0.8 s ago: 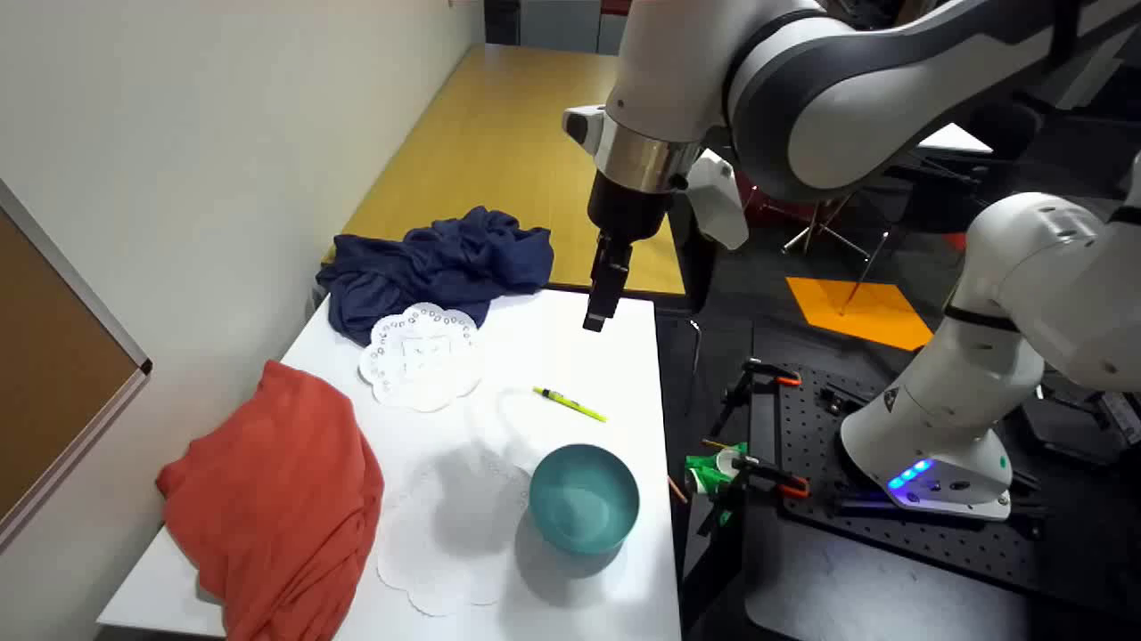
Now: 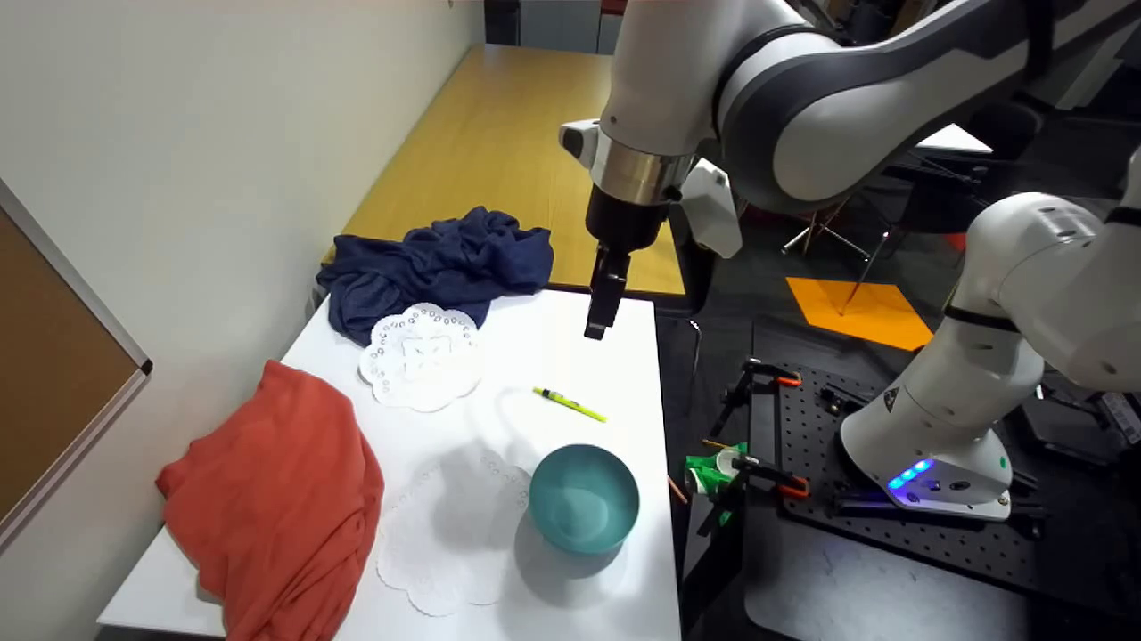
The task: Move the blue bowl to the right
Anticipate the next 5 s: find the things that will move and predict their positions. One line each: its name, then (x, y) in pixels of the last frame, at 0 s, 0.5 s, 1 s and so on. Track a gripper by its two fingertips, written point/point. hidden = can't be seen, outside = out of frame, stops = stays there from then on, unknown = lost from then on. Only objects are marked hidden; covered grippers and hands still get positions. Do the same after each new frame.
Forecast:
teal blue bowl: (585, 499) (585, 499) (585, 499) (585, 499) (585, 499) (585, 499) (571, 499) (551, 482) (529, 434) (519, 385) (532, 352)
gripper: (597, 285)/(591, 333) (589, 314)/(583, 360) (580, 358)/(576, 402) (579, 391)/(574, 433) (579, 416)/(572, 456) (582, 438)/(574, 473) (575, 452)/(572, 464) (568, 451)/(567, 453) (545, 411)/(544, 412) (553, 364)/(552, 364) (572, 343)/(570, 343)

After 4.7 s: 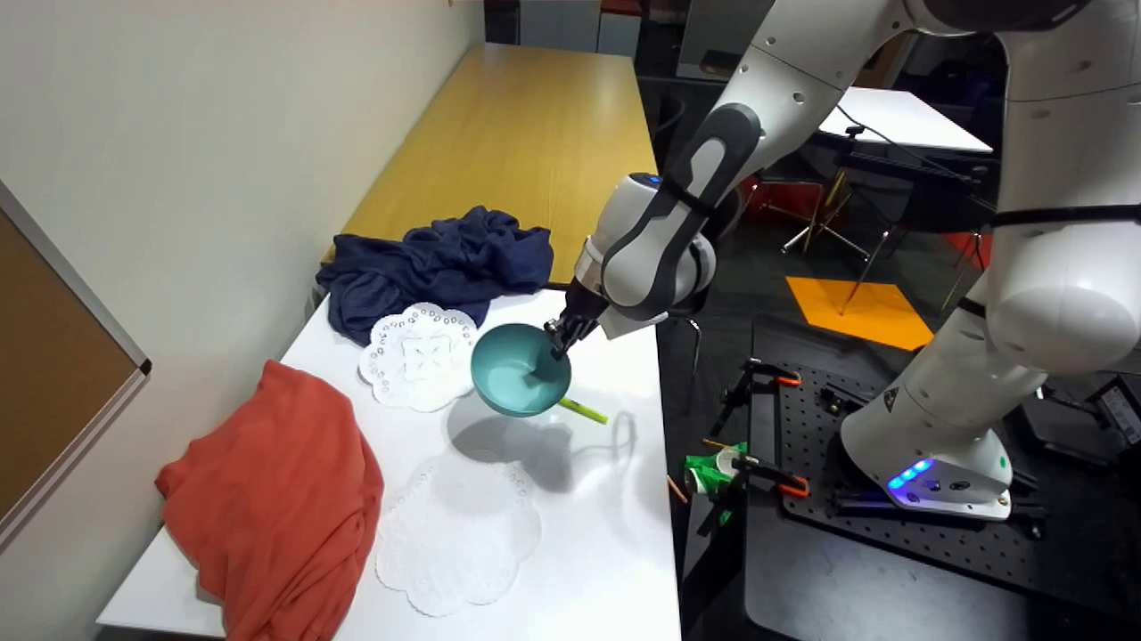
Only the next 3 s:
teal blue bowl: (521, 369) (537, 344) (554, 320) (561, 326) (562, 334) stops
gripper: (558, 355)/(556, 355) (580, 336)/(578, 336) (599, 323)/(598, 323) (606, 331)/(604, 330) (610, 336)/(599, 334) (612, 330)/(577, 323) (610, 319)/(567, 315)

